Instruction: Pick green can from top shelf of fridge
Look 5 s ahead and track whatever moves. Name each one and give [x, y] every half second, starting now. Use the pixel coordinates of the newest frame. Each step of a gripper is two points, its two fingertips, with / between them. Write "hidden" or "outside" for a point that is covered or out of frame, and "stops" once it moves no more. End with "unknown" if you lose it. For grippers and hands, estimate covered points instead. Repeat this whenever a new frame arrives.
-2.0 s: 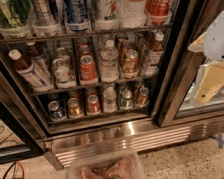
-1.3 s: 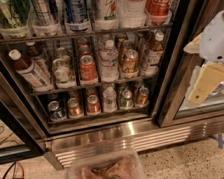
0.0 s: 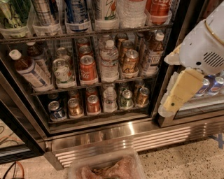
robot gripper: [163, 114]/[165, 60] [150, 126]/[159, 73] [137, 138]/[154, 87] [124, 146]/[146, 96] [109, 146]/[134, 97] [94, 146]/[121, 98] [81, 145]/[110, 97] [78, 146]/[107, 98] [67, 148]/[95, 102] [48, 133]/[77, 90] [43, 128]/[76, 88]

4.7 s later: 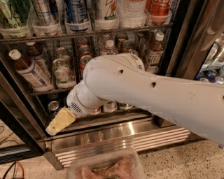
robot gripper: [49, 133]/[78, 90] [40, 125]/[75, 87] [34, 116]/[75, 80] [33, 115]/[75, 80] [28, 109]/[75, 74] [18, 104]/[71, 68] [2, 107]/[59, 66] [3, 101]/[59, 62] [1, 86]/[57, 48] [2, 80]/[59, 41] [4, 62]/[58, 26]

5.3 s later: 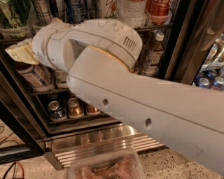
robot gripper: [6, 50]/[55, 19] [1, 55]/[47, 27] [0, 60]/[36, 32] [0, 53]/[31, 28] [0, 48]/[28, 24] [0, 43]/[25, 18] [0, 36]/[24, 12] [0, 31]/[25, 9] [0, 27]/[27, 8] [0, 24]/[27, 8] [0, 20]/[27, 6]

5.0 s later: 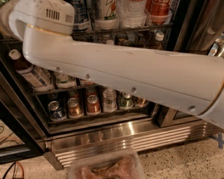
green can: [11, 17] [11, 17] [11, 17] [11, 17] [11, 17] [11, 17] [11, 17] [11, 17] [11, 17] [11, 14] [12, 6]
robot gripper: [0, 20]/[27, 6] [0, 19]/[27, 6] [0, 17]/[29, 6] [0, 18]/[27, 8] [0, 18]/[25, 10] [0, 18]/[23, 10] [0, 17]/[22, 10] [0, 17]/[22, 10] [0, 17]/[22, 10] [0, 14]/[23, 7] [0, 5]/[24, 0]

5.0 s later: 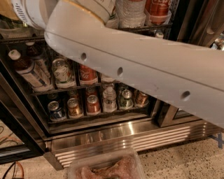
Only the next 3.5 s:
green can: [12, 6] [14, 10] [17, 13] [20, 24] [27, 39] [37, 45] [47, 51] [64, 66]
robot gripper: [0, 5]/[24, 0] [0, 6]/[26, 1] [0, 7]/[29, 1] [2, 21]/[33, 14] [8, 40]/[41, 32] [19, 45]/[51, 38] [29, 50]/[62, 43] [45, 64]/[79, 64]

